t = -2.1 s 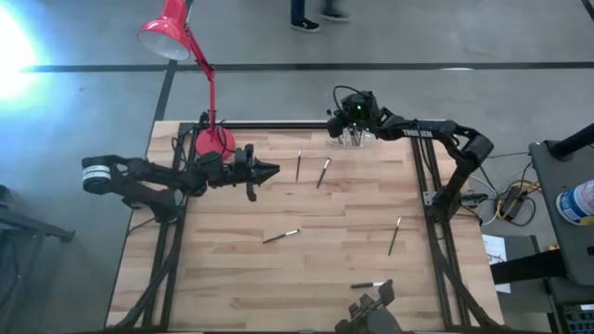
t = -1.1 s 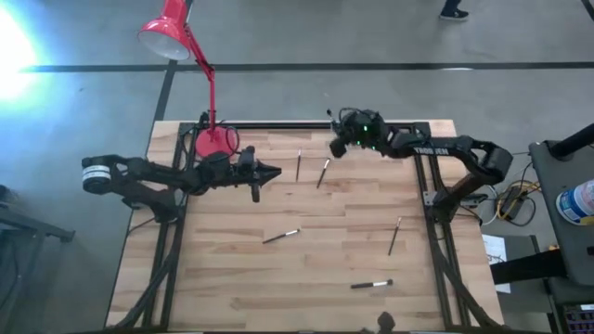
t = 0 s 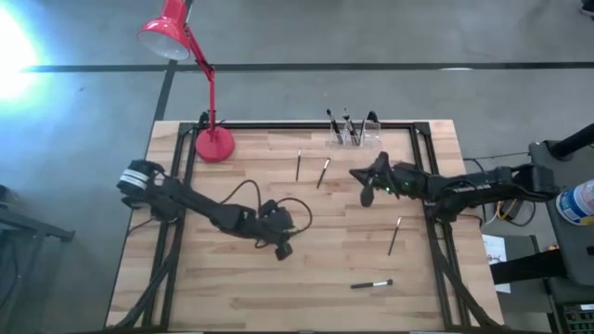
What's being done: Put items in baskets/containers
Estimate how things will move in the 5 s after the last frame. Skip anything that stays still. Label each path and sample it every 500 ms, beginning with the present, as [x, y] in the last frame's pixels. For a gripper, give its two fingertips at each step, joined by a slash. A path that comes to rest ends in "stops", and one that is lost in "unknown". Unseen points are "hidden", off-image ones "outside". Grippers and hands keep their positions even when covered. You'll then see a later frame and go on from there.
black makeup brush with silver ferrule: hidden hidden hidden hidden hidden [296, 178] [295, 176] [294, 174] hidden hidden [344, 133]
robot's left gripper: [294, 228]/[296, 233] [300, 229]/[302, 234] [297, 228]/[298, 228] [302, 201]/[302, 201] [301, 174]/[301, 174] [303, 160]/[303, 160] [303, 160]/[303, 160] [302, 160]/[302, 160] [287, 156]/[287, 157] stops
robot's right gripper: [349, 172]/[349, 171] [349, 182]/[349, 182] [349, 186]/[349, 186] [349, 187]/[349, 187] [331, 182]/[332, 182] [308, 178]/[311, 170] [290, 172]/[292, 165] [292, 170]/[292, 169] [319, 143]/[319, 143] [335, 114]/[336, 113] [336, 119]/[337, 119]

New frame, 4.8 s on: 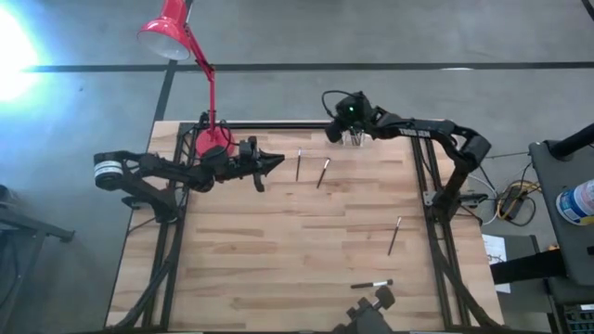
black makeup brush with silver ferrule: [323, 173] [323, 173] [323, 173] [323, 173] [323, 173] [324, 173] [329, 176] [339, 170] [352, 147] [363, 128] [362, 128]
robot's right gripper: [335, 118]/[336, 117] [336, 120]/[338, 118] [339, 121]/[339, 121] [338, 154]/[338, 154] [326, 159]/[331, 158] [321, 162]/[327, 160] [323, 164]/[324, 164] [325, 156]/[325, 156] [337, 145]/[337, 144] [374, 105]/[374, 105] [369, 110]/[369, 110]

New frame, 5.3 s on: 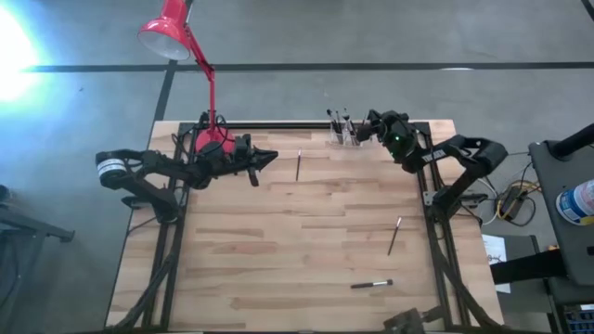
slim black makeup brush: [394, 236] [394, 236] [394, 236] [394, 236] hidden hidden hidden [371, 222] [354, 208] [324, 184] [301, 178]
robot's left gripper: [277, 152]/[278, 153] [277, 152]/[278, 153] [278, 152]/[278, 153] [278, 152]/[278, 153] [278, 153]/[278, 154] [278, 154]/[278, 155] [278, 154]/[278, 155] [276, 151]/[276, 151] [278, 162]/[278, 162] [294, 180]/[293, 185] [299, 179]/[298, 186]
robot's right gripper: [369, 112]/[370, 112] [369, 115]/[372, 114] [366, 125]/[368, 125] [369, 170]/[369, 170] [383, 214]/[383, 214] [392, 236]/[395, 236] [390, 240]/[394, 240] [381, 232]/[381, 232] [355, 205]/[355, 205] [323, 184]/[323, 184] [300, 181]/[300, 181]

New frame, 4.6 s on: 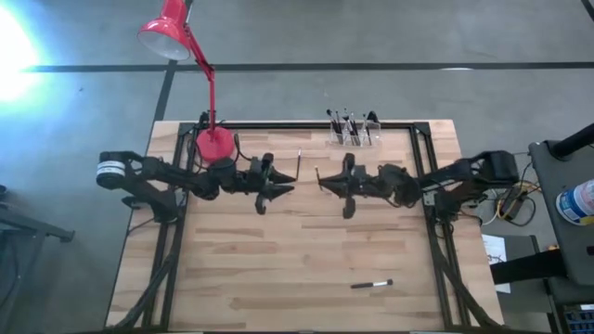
slim black makeup brush: [318, 179] [297, 177] [297, 177] [297, 171] [298, 170] [302, 167] [327, 153] [352, 138] [372, 127] stops
robot's right gripper: [319, 182]/[320, 182] [298, 181]/[298, 180] [298, 180]/[298, 180] [300, 177]/[301, 173] [298, 171]/[299, 162] [292, 164]/[293, 163] [316, 141]/[316, 141] [363, 109]/[363, 108] [365, 112]/[365, 112] [366, 101]/[367, 100] [362, 109]/[362, 109]

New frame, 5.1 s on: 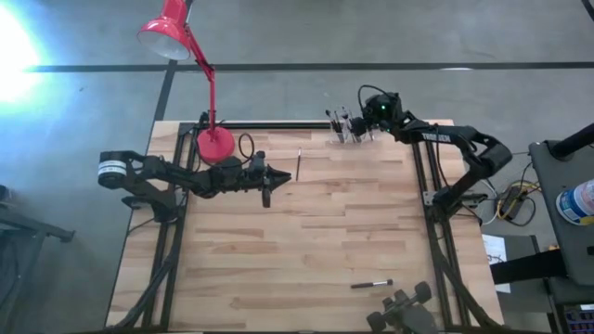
robot's left gripper: [290, 174]/[291, 176] [290, 174]/[291, 176] [289, 173]/[290, 175] [288, 171]/[288, 173] [287, 170]/[289, 172] [296, 172]/[301, 176] [293, 172]/[299, 176] [292, 174]/[296, 177] [288, 185]/[288, 185] [292, 186]/[292, 186] [294, 182]/[294, 182]
robot's right gripper: [361, 111]/[362, 110] [363, 112]/[366, 111] [337, 140]/[337, 140] [337, 134]/[337, 134] [336, 129]/[336, 129] [340, 140]/[340, 140] [348, 141]/[348, 141] [349, 142]/[350, 142] [348, 148]/[348, 148] [348, 153]/[350, 152] [329, 159]/[334, 157]

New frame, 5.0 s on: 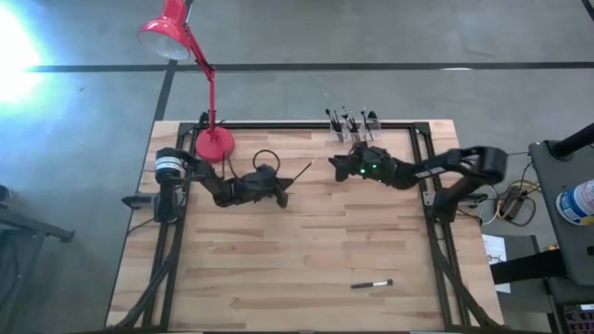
thin fine-tipped makeup brush: [303, 172] [306, 167] [307, 166] hidden hidden hidden [374, 130] hidden hidden hidden [370, 127]
robot's right gripper: [329, 159]/[334, 157] [313, 161]/[317, 159] [303, 163]/[305, 161] [304, 162]/[304, 161] [327, 147]/[327, 146] [374, 115]/[374, 115] [371, 115]/[371, 115] [369, 116]/[371, 116] [369, 119]/[373, 118] [370, 136]/[371, 136] [371, 201]/[371, 201]

